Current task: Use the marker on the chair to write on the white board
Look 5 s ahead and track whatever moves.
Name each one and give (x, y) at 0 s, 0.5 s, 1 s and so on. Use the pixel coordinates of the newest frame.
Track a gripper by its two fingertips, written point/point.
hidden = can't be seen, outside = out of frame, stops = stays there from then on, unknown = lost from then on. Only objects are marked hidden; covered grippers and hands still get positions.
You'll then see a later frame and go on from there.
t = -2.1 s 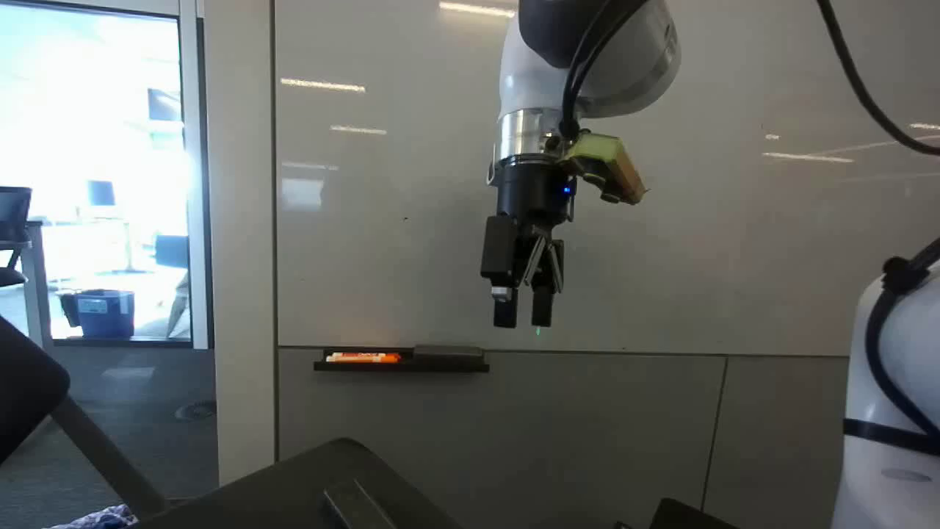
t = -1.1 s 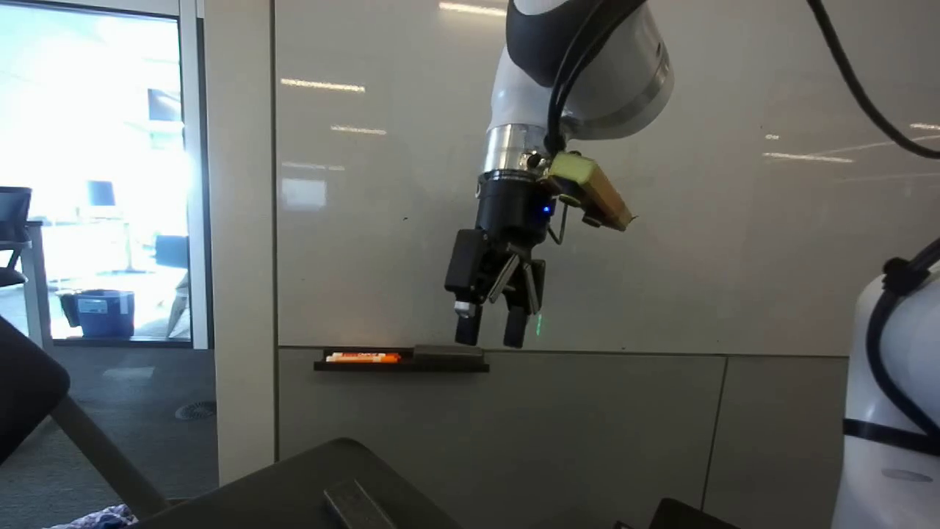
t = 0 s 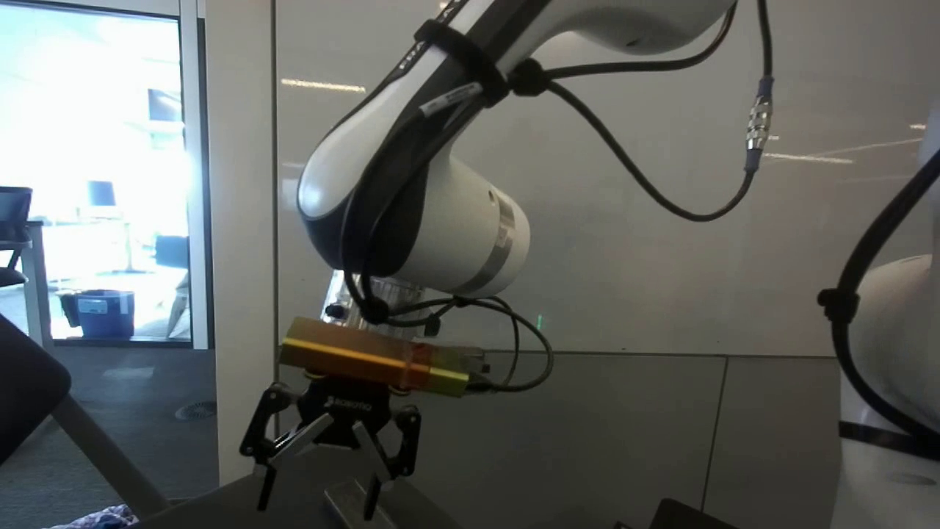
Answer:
gripper: (367, 510)/(272, 504) outside outside outside outside outside outside outside outside outside outside

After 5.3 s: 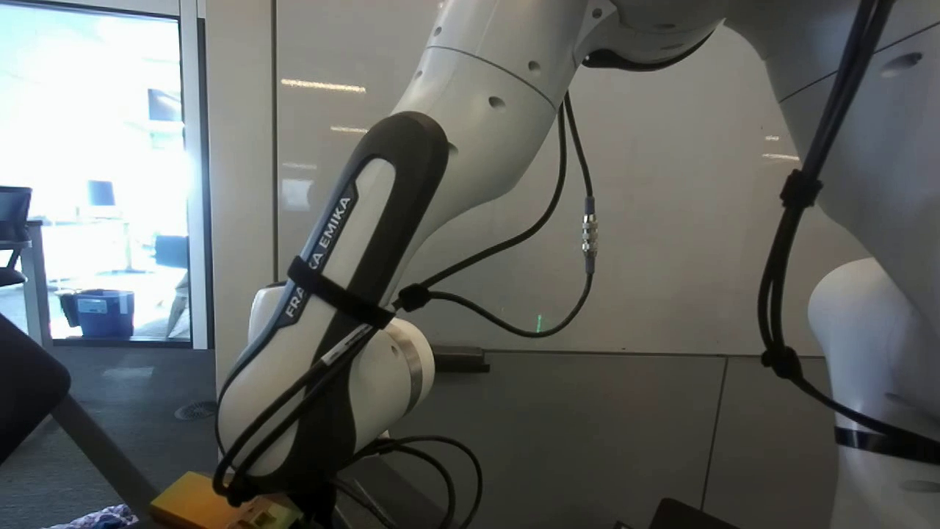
white dry-erase marker: hidden hidden hidden hidden hidden (360, 334) (361, 273) (353, 246) (346, 229) (339, 214) (339, 208)
gripper: outside outside outside outside (340, 478)/(320, 482) (372, 347)/(354, 350) (371, 280)/(355, 281) (362, 251)/(347, 251) (345, 233)/(332, 233) (347, 222)/(335, 221) (349, 215)/(336, 214)

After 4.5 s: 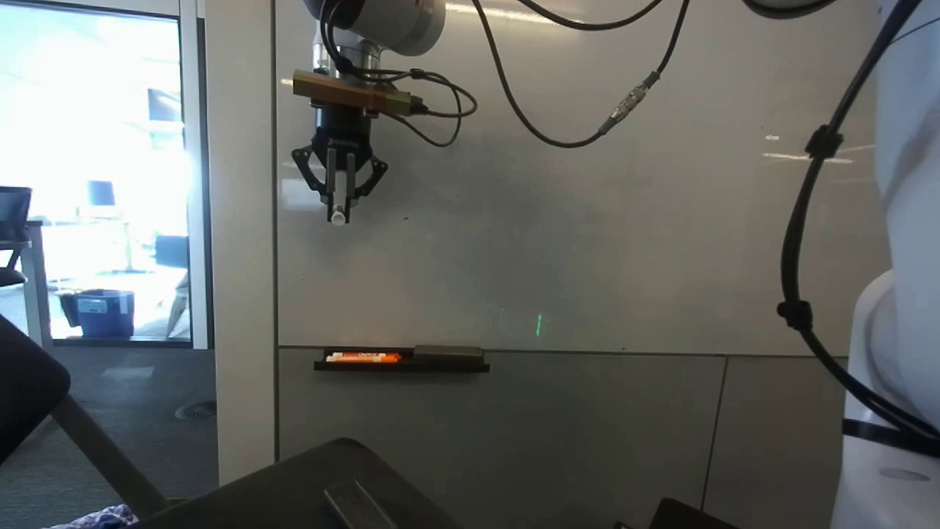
gripper: (347, 223)/(334, 222) (349, 215)/(336, 213) (348, 213)/(336, 212) (348, 208)/(336, 207) (347, 205)/(335, 204) (352, 201)/(341, 200) (370, 218)/(358, 218) (360, 228)/(348, 228) (340, 227)/(328, 228) (336, 215)/(325, 215) (334, 214)/(322, 214)

